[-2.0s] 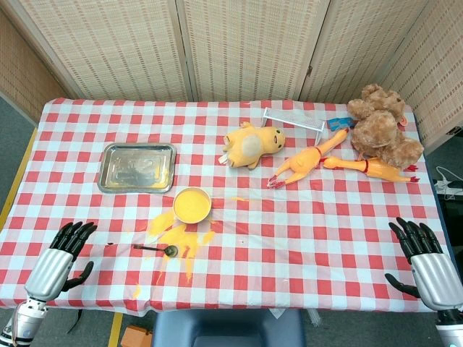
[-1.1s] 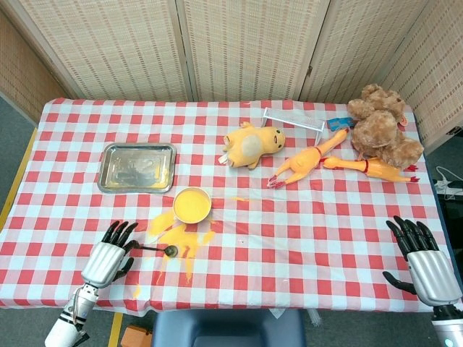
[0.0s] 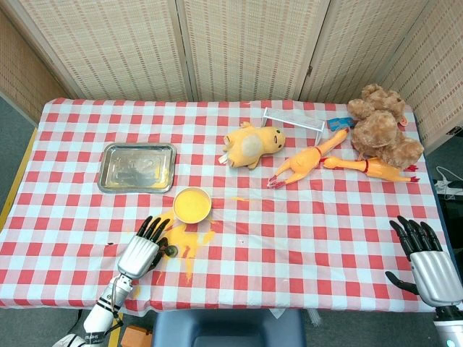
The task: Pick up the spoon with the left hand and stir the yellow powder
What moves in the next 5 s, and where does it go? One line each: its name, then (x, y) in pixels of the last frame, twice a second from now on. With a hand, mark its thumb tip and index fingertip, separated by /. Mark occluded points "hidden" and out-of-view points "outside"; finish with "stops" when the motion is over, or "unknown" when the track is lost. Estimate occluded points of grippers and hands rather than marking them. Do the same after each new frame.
dark metal spoon: (157, 250) (157, 251) (157, 251) (157, 250) (156, 250) (152, 248) (148, 237) (159, 220) (180, 207) (182, 201) (185, 202)
left robot hand: (162, 252)/(166, 244) (162, 251)/(165, 244) (162, 251)/(165, 244) (162, 250)/(165, 244) (161, 250)/(163, 244) (157, 247)/(160, 241) (153, 239)/(155, 232) (163, 222)/(166, 215) (184, 208)/(188, 198) (186, 201)/(191, 190) (188, 202)/(194, 191)
right robot hand: (386, 273)/(390, 221) (387, 273)/(391, 221) (386, 273)/(391, 221) (386, 273)/(391, 221) (386, 273)/(391, 221) (386, 273)/(391, 221) (386, 273)/(391, 221) (386, 271)/(392, 220) (388, 268)/(394, 218) (390, 267)/(396, 216) (391, 267)/(399, 216)

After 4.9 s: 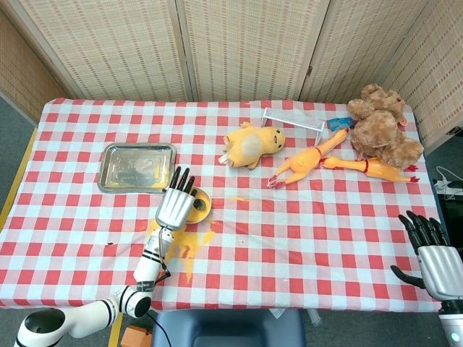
left robot hand: (190, 202)/(195, 192) (183, 201)/(189, 190) (177, 199)/(182, 188) (171, 198)/(176, 188) (169, 203)/(174, 194) (168, 210)/(174, 196) (164, 212)/(169, 197) (163, 212)/(168, 200) (166, 211)/(171, 201) stops

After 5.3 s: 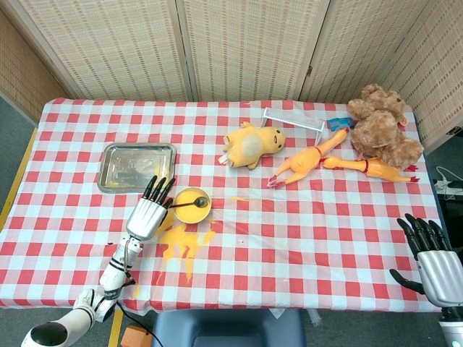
left robot hand: (169, 210)/(173, 200) (169, 208)/(172, 199) (168, 207)/(171, 199) (167, 208)/(171, 199) (166, 210)/(169, 200) (165, 208)/(167, 200) (164, 207)/(166, 199) (163, 204)/(164, 198) (161, 202)/(163, 196) (161, 203)/(165, 193) (160, 204)/(165, 191)

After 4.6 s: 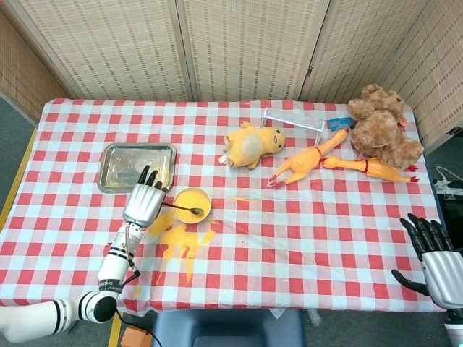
dark metal spoon: (183, 208) (182, 209) (180, 204) (180, 200) (180, 203) (178, 203) (178, 196) (180, 196) (180, 201) (182, 210) (182, 199)
left robot hand: (161, 203)/(166, 192) (160, 204)/(164, 191) (159, 199)/(164, 187) (159, 196)/(164, 185) (161, 199)/(165, 187) (160, 199)/(164, 187) (158, 192)/(161, 179) (161, 192)/(164, 179) (161, 197)/(166, 184) (163, 205)/(167, 193) (162, 194)/(166, 182)
right robot hand: (392, 271)/(400, 219) (394, 271)/(404, 219) (395, 270)/(405, 218) (395, 269)/(406, 217) (395, 270)/(405, 218) (396, 270)/(406, 218) stops

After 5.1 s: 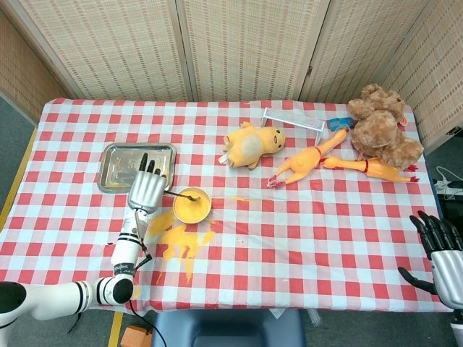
dark metal spoon: (182, 196) (180, 200) (178, 207) (178, 210) (173, 199) (173, 200) (175, 203) (174, 195) (159, 174) (145, 167) (149, 172)
left robot hand: (161, 191)/(166, 179) (162, 195)/(166, 183) (158, 202)/(163, 189) (160, 204)/(164, 191) (155, 195)/(159, 182) (155, 198)/(157, 184) (156, 200)/(159, 186) (155, 192)/(158, 179) (138, 174)/(139, 162) (125, 169)/(126, 156) (129, 173)/(131, 148)

